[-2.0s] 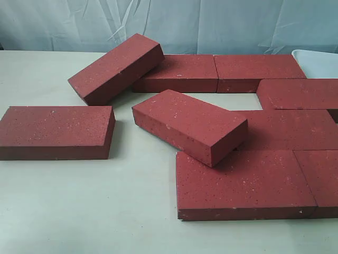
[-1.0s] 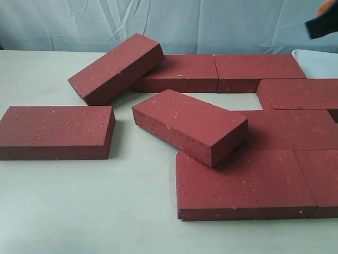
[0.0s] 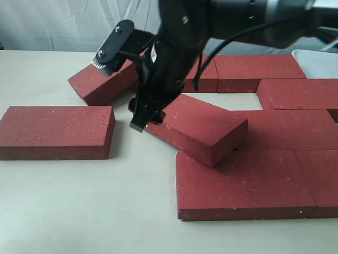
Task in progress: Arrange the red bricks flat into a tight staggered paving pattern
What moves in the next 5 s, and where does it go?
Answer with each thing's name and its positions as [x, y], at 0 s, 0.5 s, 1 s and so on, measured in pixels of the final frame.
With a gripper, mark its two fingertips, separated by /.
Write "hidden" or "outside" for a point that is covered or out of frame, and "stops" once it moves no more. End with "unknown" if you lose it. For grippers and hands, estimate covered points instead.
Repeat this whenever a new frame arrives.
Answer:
red brick: [190, 126] [190, 125] [193, 119] [195, 105] [186, 93] [176, 81] [175, 89] [175, 96] [176, 102] stops
robot's right gripper: [142, 124]/[158, 94] [156, 133]/[168, 104] [169, 127]/[176, 110] [175, 101]/[178, 90] [164, 88]/[165, 75] [175, 99]/[173, 88] [179, 116]/[176, 106] [172, 112]/[169, 102] [183, 126]/[175, 100] [172, 90]/[175, 73] [185, 113]/[185, 113]

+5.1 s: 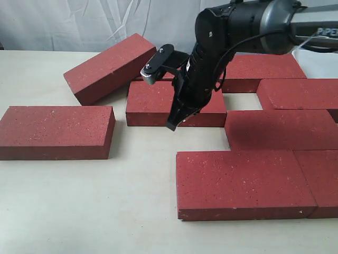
robot's right gripper: [181, 119]/[181, 119] [176, 123]/[176, 123] [180, 117]/[180, 117] [140, 91]/[140, 91] [157, 103]/[157, 103] [192, 103]/[192, 103] [114, 96]/[114, 96] [123, 103]/[123, 103] [127, 110]/[127, 110] [129, 102]/[129, 102] [125, 105]/[129, 100]

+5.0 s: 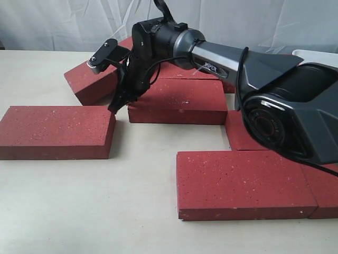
robot's right gripper: [125, 105]/[129, 100] [119, 87]/[131, 75] [178, 85]/[178, 85] [207, 139]/[207, 139] [200, 131]/[200, 131] [207, 117]/[207, 117] [204, 129]/[204, 129] [156, 126]/[156, 126] [153, 117]/[153, 117] [131, 99]/[131, 99] [105, 91]/[105, 91]

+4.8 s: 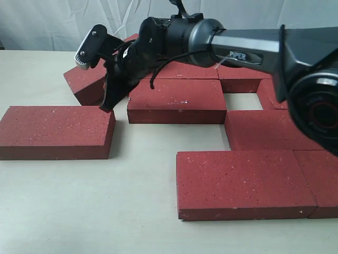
red brick: [177, 101] [184, 101] [191, 101] [203, 101] [213, 101] [217, 101] [221, 101] stops
robot's right gripper: [107, 89]/[107, 89] [118, 100]/[118, 100] [133, 103]/[133, 103] [155, 103]/[155, 103] [165, 103]/[165, 103] [172, 103]/[172, 103] [152, 72]/[152, 72] [250, 46]/[250, 46] [334, 72]/[334, 72] outside outside

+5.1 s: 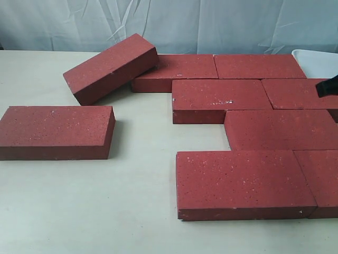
red brick: [55, 132] [55, 132] [55, 132] [55, 132] [55, 131] [88, 130] [121, 129] [126, 131] [131, 134] [134, 135] [134, 135]
robot's left gripper: outside outside [19, 111]/[21, 134] [52, 130]/[45, 160] [57, 132]/[52, 154] [76, 120]/[75, 132] [120, 134]/[118, 146] [131, 141]/[130, 152] [137, 123]/[142, 160] [53, 112]/[54, 112] [71, 138]/[71, 138]

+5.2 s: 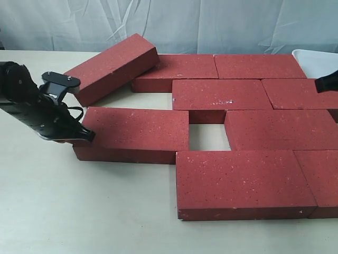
red brick: [134, 135] [159, 137] [177, 136] stops
red brick: [111, 69] [111, 69] [111, 69] [111, 69] [111, 69] [111, 69] [110, 70] [110, 71] [106, 74] [101, 78] [98, 80]
robot's left gripper: [76, 139]/[77, 140] [106, 142]/[106, 143] [126, 143]/[128, 144] [81, 110]/[109, 124] [72, 50]/[92, 68] [107, 58]/[124, 77] [112, 59]/[128, 79] [118, 68]/[122, 73] [104, 47]/[107, 53] [98, 76]/[99, 83] [102, 92]/[102, 99]

